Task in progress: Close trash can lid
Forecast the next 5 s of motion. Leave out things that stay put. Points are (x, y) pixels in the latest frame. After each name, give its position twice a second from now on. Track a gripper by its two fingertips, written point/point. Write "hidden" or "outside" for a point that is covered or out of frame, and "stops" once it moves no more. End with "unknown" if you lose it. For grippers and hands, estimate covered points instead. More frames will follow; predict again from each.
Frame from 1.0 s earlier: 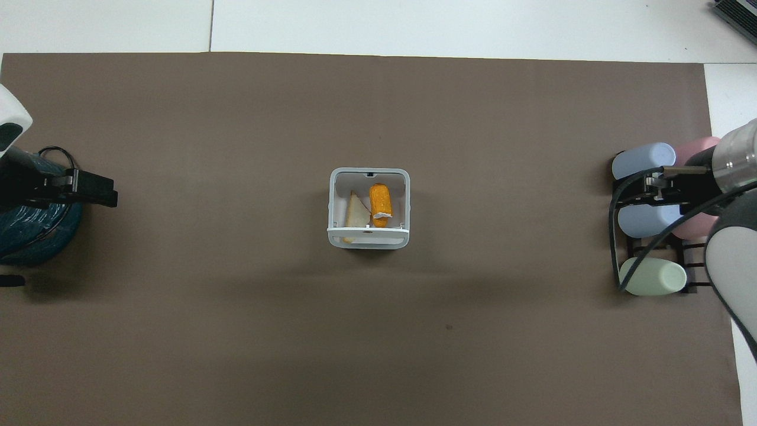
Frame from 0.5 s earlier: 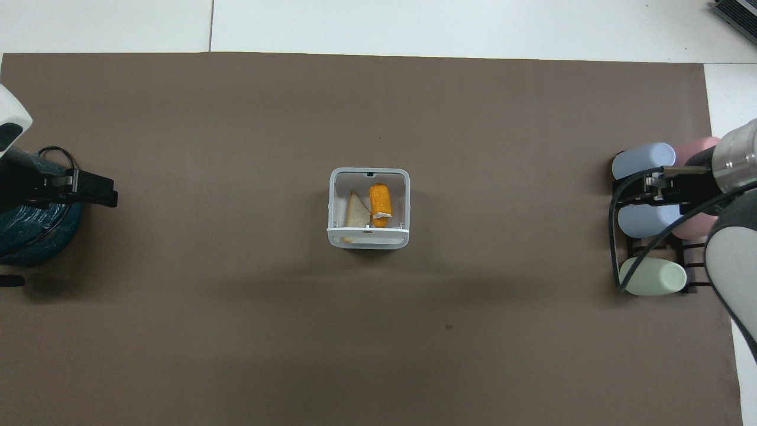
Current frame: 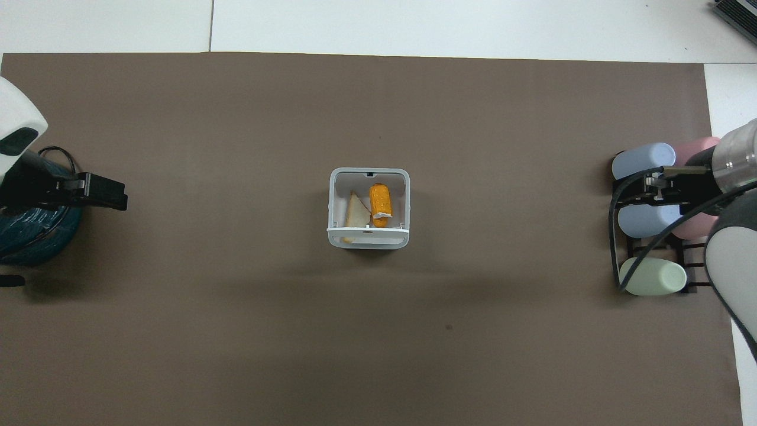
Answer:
white trash can lid: (369, 235) (369, 235) (369, 235) (369, 235) (369, 235) (369, 221) (369, 211) stops
robot's left gripper: (121, 202)/(56, 203) (156, 230)/(132, 229) (209, 241)/(209, 241) (280, 252)/(279, 252) (341, 255)/(341, 255) (349, 217)/(349, 217) (355, 194)/(355, 195) (354, 193)/(353, 193) (358, 186)/(357, 186) (360, 183)/(360, 183) (362, 180)/(362, 180)

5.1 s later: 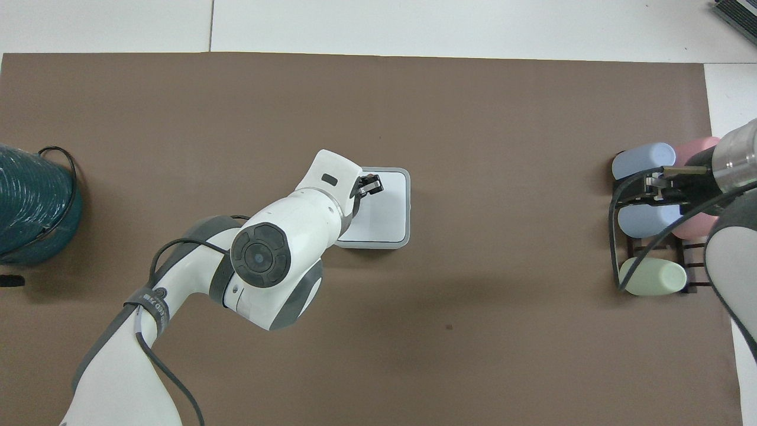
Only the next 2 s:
robot's left gripper: (363, 180)/(362, 180) (361, 180)/(361, 180) (324, 171)/(324, 171) (241, 180)/(238, 180) (115, 209)/(100, 208)

